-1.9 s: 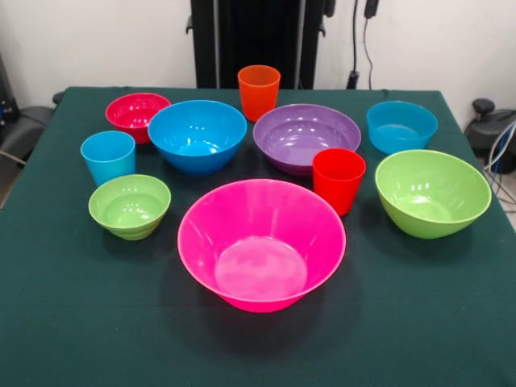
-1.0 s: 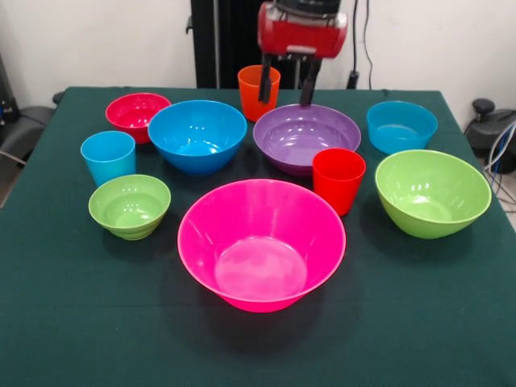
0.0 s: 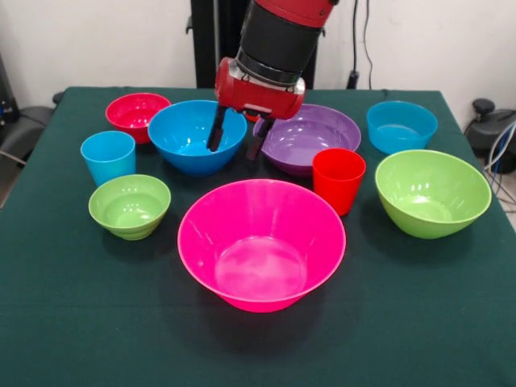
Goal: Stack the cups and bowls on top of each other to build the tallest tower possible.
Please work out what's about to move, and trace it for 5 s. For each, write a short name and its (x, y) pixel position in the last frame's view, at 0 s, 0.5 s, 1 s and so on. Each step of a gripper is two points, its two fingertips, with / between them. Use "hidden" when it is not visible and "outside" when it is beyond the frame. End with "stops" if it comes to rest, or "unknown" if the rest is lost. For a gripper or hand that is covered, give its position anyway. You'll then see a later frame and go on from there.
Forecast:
robot gripper: (212, 150)/(251, 159) (206, 135)/(244, 148) (205, 135)/(244, 148) (205, 138)/(244, 151) (208, 139)/(246, 154) (213, 140)/(251, 155) (222, 138)/(260, 153) (238, 118)/(278, 133) (265, 109)/(306, 122) (302, 108)/(345, 118) (330, 112)/(374, 120)

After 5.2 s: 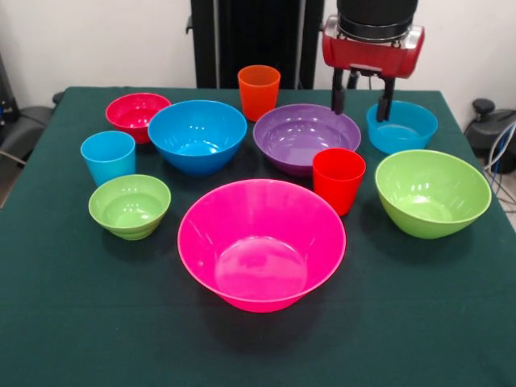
robot gripper: (337, 113)/(382, 121) (332, 131)/(377, 140) (331, 149)/(376, 159) (336, 155)/(379, 166) (338, 156)/(380, 169) (336, 164)/(376, 177) (332, 170)/(371, 183) (328, 169)/(366, 182) (324, 171)/(361, 185) (321, 175)/(357, 193) (325, 176)/(361, 194)

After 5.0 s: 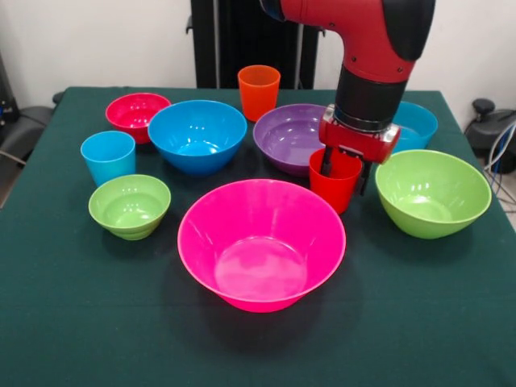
red cup: (335, 180) (335, 180) (335, 180) (335, 180) (335, 180) (335, 180) (338, 183) (353, 198) (354, 205) (352, 204) (353, 210)
large green bowl: (433, 193) (434, 193) (435, 193) (435, 193) (435, 193) (435, 193) (438, 194) (446, 194) stops
robot gripper: (325, 176)/(360, 194) (329, 177)/(364, 194) (332, 179)/(367, 195) (331, 182)/(366, 198) (331, 185)/(365, 202) (331, 187)/(365, 204) (338, 201)/(372, 218) (352, 216)/(388, 234) (359, 220)/(396, 240) (355, 219)/(393, 240) (352, 218)/(390, 239)

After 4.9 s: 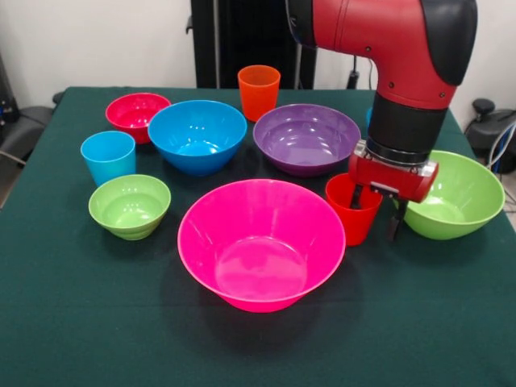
red cup: (352, 208) (358, 218) (359, 224) (359, 224) (359, 224) (359, 224) (359, 224) (365, 229) (379, 238) (388, 247) (384, 251)
robot gripper: (353, 219)/(391, 239) (348, 218)/(387, 238) (346, 219)/(387, 237) (346, 219)/(388, 237) (346, 220)/(387, 238) (347, 221)/(389, 240) (354, 223)/(396, 243) (373, 235)/(415, 251) (393, 248)/(436, 263) (394, 252)/(438, 267) (381, 252)/(425, 268)

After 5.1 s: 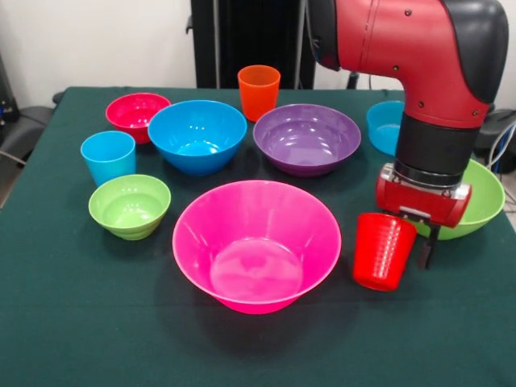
red cup: (384, 251) (375, 257) (371, 264) (370, 266) (370, 267) (372, 273) (375, 280) stops
robot gripper: (380, 252)/(423, 268) (364, 245)/(408, 264) (356, 241)/(400, 261) (355, 241)/(398, 260) (355, 241)/(399, 260) (356, 240)/(402, 257) (357, 239)/(404, 255) (353, 237)/(400, 253) (349, 234)/(396, 251) (352, 226)/(402, 242) (360, 209)/(413, 225)

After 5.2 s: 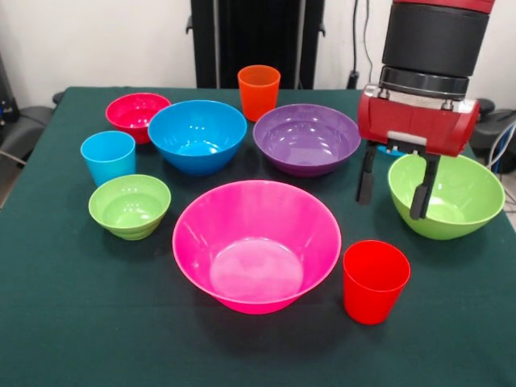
robot gripper: (363, 203)/(417, 219) (353, 196)/(407, 211) (343, 197)/(394, 212) (326, 196)/(376, 213) (305, 198)/(355, 213) (300, 199)/(350, 214) (304, 203)/(353, 217) (315, 210)/(363, 223) (331, 214)/(376, 226) (323, 210)/(364, 224) (309, 205)/(347, 219)

